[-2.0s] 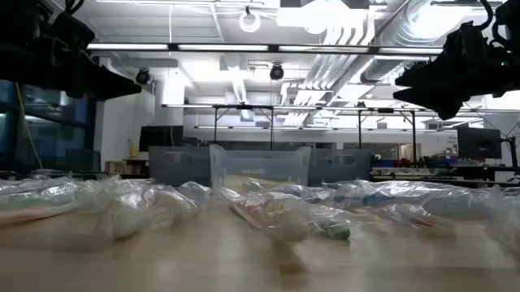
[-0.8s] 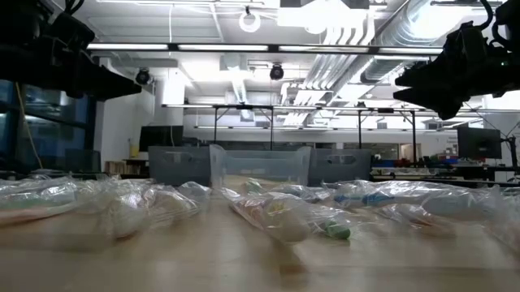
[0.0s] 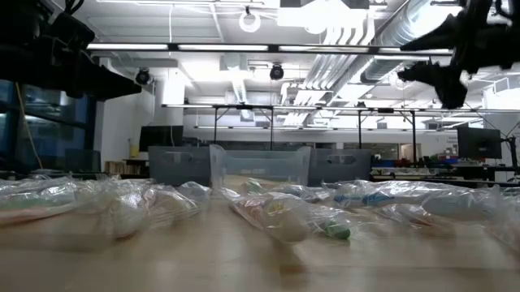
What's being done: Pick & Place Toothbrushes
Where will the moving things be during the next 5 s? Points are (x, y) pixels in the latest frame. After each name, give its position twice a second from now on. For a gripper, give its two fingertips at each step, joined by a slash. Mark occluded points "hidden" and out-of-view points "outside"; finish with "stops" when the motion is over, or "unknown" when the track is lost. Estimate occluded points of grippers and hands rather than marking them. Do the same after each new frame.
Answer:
wrapped gray toothbrush: hidden hidden hidden hidden (505, 199) (469, 177) (370, 124) (335, 137) hidden hidden hidden
robot's right gripper: (397, 53)/(396, 76) (443, 94)/(455, 110) (496, 152)/outside (498, 194)/outside (502, 207)/outside (478, 185)/(479, 185) (353, 120)/(354, 120) (328, 138)/(329, 138) (333, 146)/(335, 146) (341, 144)/(350, 144) (377, 119)/(388, 118)

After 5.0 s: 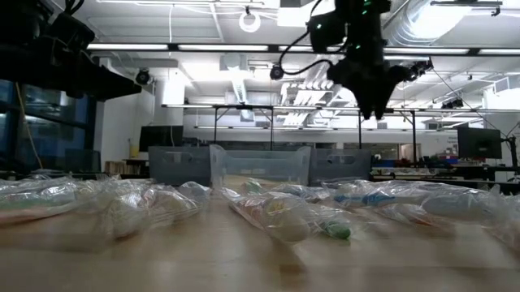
wrapped pink toothbrush: hidden hidden hidden hidden hidden hidden (368, 137) (338, 134) (292, 119) (275, 125) (274, 141)
robot's right gripper: (374, 120)/(384, 119) (476, 131)/(495, 128) (506, 161)/outside outside outside (508, 194)/(508, 194) (370, 132)/(370, 132) (302, 104)/(302, 104) (278, 97)/(278, 97) (260, 106)/(260, 106) (257, 120)/(258, 120)

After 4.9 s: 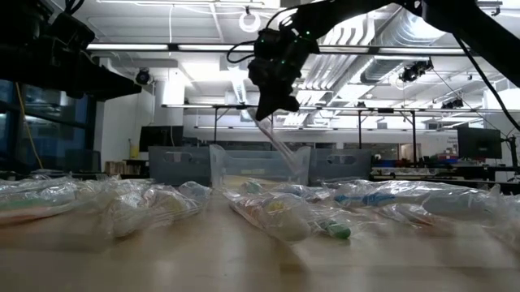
wrapped pink toothbrush: (275, 140) (272, 148) (275, 152) (264, 172) (260, 179) stops
wrapped orange and white toothbrush: (470, 214) (470, 214) (470, 214) (470, 214) (470, 214) (470, 214) (470, 214) (470, 214) (470, 214) (466, 206) (361, 121)
robot's right gripper: (258, 120)/(258, 120) (254, 126)/(254, 126) (258, 129)/(258, 129) (257, 131)/(262, 135) (281, 128)/(291, 134) (319, 131)/(328, 132) (360, 138)/(373, 137) (401, 183)/(416, 177) (399, 200)/(411, 197) (403, 190)/(404, 190) (322, 119)/(322, 119)

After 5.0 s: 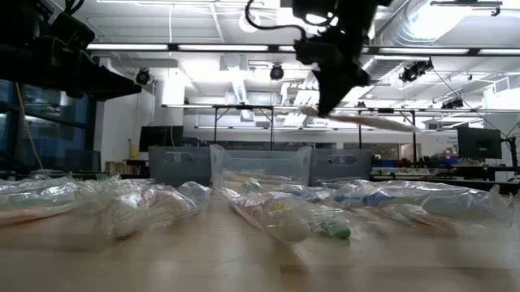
wrapped orange and white toothbrush: (361, 121) (290, 110) (272, 124) (269, 138) (264, 159) (261, 174) stops
robot's right gripper: (322, 119)/(322, 119) (260, 98)/(260, 98) (244, 118)/(244, 118) (249, 132)/(249, 132) (246, 137)/(250, 139) (281, 121)/(289, 125) (349, 130)/(360, 133) (351, 161)/(366, 162) (358, 184)/(375, 184) (355, 191)/(367, 191) (357, 187)/(357, 187)

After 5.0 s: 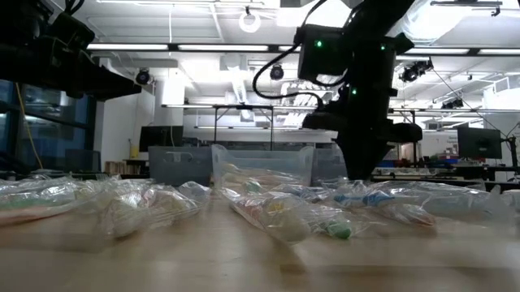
wrapped pink and white toothbrush: (408, 204) (355, 135) (323, 135) (290, 136) (267, 138) (271, 149) (266, 168) (265, 172) stops
robot's right gripper: (357, 187)/(357, 187) (307, 125)/(307, 125) (269, 99)/(269, 99) (240, 113)/(240, 113) (245, 128)/(245, 128) (251, 131)/(251, 131) (263, 126)/(269, 128) (312, 115)/(316, 116) (368, 112)/(371, 110) (485, 142)/(473, 141) outside

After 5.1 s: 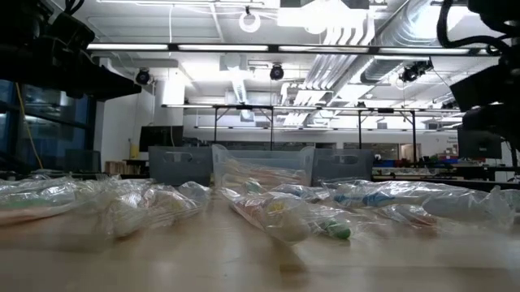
wrapped gray toothbrush: hidden hidden (439, 161) (365, 117) (327, 114) (329, 137) hidden hidden hidden hidden hidden
robot's right gripper: outside outside (491, 193)/(490, 193) (352, 118)/(352, 118) (322, 116)/(323, 116) (332, 145)/(333, 145) (332, 148)/(335, 148) (349, 134)/(356, 135) (398, 114)/(401, 118) (478, 127)/(470, 130) outside

